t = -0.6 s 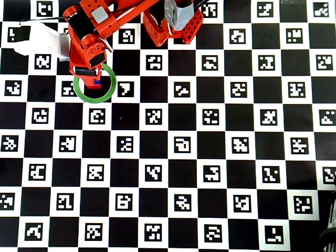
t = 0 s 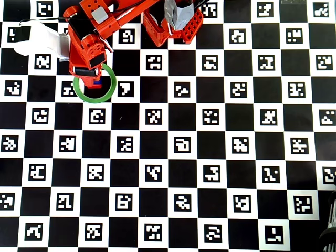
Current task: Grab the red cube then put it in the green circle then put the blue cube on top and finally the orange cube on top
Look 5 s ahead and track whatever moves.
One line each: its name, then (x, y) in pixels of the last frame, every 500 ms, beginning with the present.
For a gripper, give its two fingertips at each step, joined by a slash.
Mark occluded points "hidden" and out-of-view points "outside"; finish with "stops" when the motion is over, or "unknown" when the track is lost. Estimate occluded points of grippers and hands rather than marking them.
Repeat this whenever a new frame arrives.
red robot gripper: (90, 84)/(93, 69) (90, 85)/(93, 70) (90, 87)/(93, 70) (89, 91)/(93, 70) (95, 100)/(100, 72) (131, 119)/(135, 89) (160, 131)/(164, 102) (165, 119)/(169, 99) (170, 107)/(173, 96) (174, 96)/(177, 94) (174, 93)/(177, 92)

